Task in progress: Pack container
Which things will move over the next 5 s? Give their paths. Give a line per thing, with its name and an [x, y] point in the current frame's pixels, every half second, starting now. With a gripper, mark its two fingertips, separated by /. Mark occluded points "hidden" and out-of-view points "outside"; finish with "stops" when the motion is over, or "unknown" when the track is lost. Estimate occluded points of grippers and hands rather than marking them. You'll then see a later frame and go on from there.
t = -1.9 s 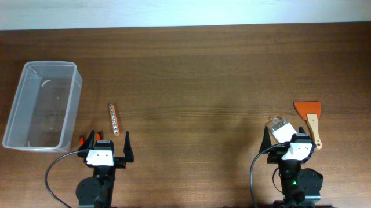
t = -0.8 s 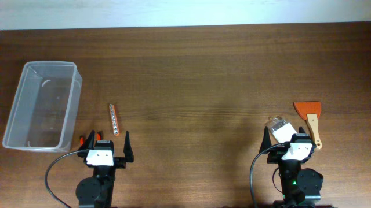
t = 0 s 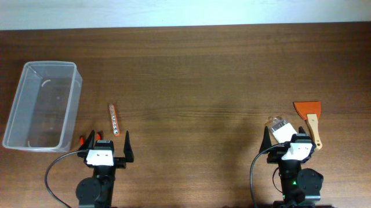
robot's left gripper: [94, 132]/[126, 133] [92, 133]/[123, 131] [65, 135]/[100, 124] [63, 139]/[94, 123] [22, 168]/[39, 136] [22, 162]/[34, 132] [35, 161]/[44, 139] [36, 155]/[40, 142] [40, 157]/[45, 145] [42, 152]/[44, 145] [42, 150]/[44, 146]
robot's right gripper: [267, 128]/[298, 128] [260, 129]/[290, 127] [258, 111]/[288, 110] [251, 102]/[279, 99] [227, 116]/[252, 103] [223, 121]/[247, 108] stops

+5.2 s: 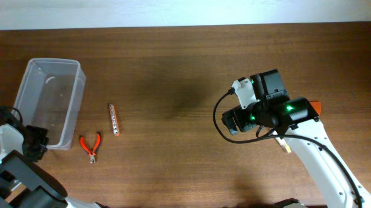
clear plastic container: [48, 103] [65, 93] [118, 75] [187, 97] [189, 99] [189, 108] [188, 111] stops
robot's left gripper: [43, 149]/[43, 147] [37, 137]/[37, 136] [79, 95]/[80, 95] [140, 97]/[140, 97] [144, 101]/[144, 101] [145, 114]/[145, 114] [144, 118]/[144, 118] [134, 119]/[148, 118] [130, 107]/[145, 106] [94, 90]/[117, 86] [66, 102]/[88, 91]
robot's right gripper: [223, 121]/[248, 108] [223, 121]/[247, 107] [253, 98]/[285, 95] [284, 99]/[316, 107] [283, 101]/[315, 108] [283, 101]/[315, 108] [283, 101]/[315, 108] [283, 101]/[315, 108] [282, 101]/[314, 107] [288, 125]/[323, 134] [310, 132]/[348, 144]

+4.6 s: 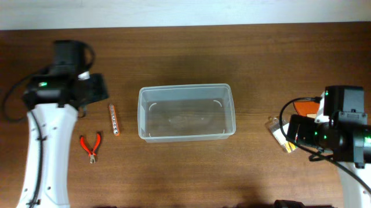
robot's left gripper: [76, 97]/[98, 90] [66, 100]/[88, 89] [66, 99]/[87, 88] stops
robot's right gripper: [292, 129]/[329, 138] [317, 134]/[356, 149] [303, 135]/[338, 146] [282, 126]/[310, 125] [270, 132]/[296, 125] [269, 139]/[295, 132] [267, 138]/[291, 131] [269, 137]/[293, 133] [272, 136]/[290, 134] [276, 134]/[287, 133] [276, 131]/[289, 130]

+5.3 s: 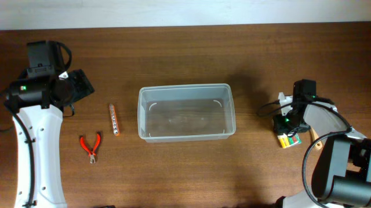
clear pack of colorful mini screwdrivers: [286, 129] [282, 101] [236, 84] [213, 97] [199, 108] [192, 115] [190, 118] stops
robot's right gripper: [277, 129]/[289, 128] [283, 101]/[297, 99] [223, 83]/[233, 72] [190, 110]/[194, 97] [190, 119]/[194, 107] [190, 120]/[195, 105] [190, 123]/[196, 104] [247, 72]/[281, 59] [362, 105]/outside [323, 110]/[355, 117] [295, 128]/[323, 130]

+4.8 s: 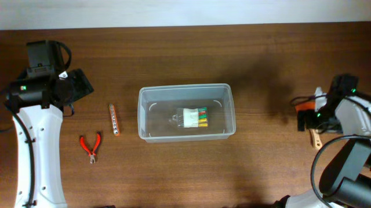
orange scraper with wooden handle: [310, 122] [310, 122] [310, 122] [310, 122] [310, 122] [310, 122] [310, 122] [305, 120] [280, 86] [212, 90] [192, 101]
robot's right gripper: [298, 128]/[327, 131] [294, 126]/[321, 127] [299, 129]/[326, 132] [298, 130]/[324, 133] [298, 130]/[321, 133] [304, 130]/[314, 132] [309, 131]/[310, 131] [305, 131]/[307, 131] [290, 97]/[291, 97] [220, 96]/[220, 94] [203, 112]/[203, 110]

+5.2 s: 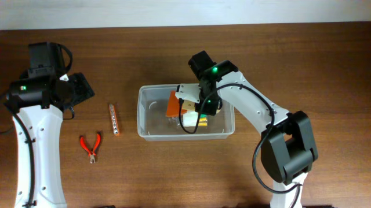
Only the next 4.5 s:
robot's left gripper: [64, 101]/[86, 90] [62, 102]/[87, 89] [63, 105]/[92, 94] [89, 104]/[119, 100] [96, 110]/[124, 107] [108, 115]/[133, 110] [110, 123]/[135, 117] [113, 123]/[131, 118] [115, 123]/[127, 119] [117, 122]/[125, 120]
robot's right gripper: [201, 109]/[201, 107] [202, 120]/[207, 98] [235, 99]/[258, 73] [310, 105]/[351, 111] [296, 109]/[328, 120] [292, 110]/[323, 121] stops

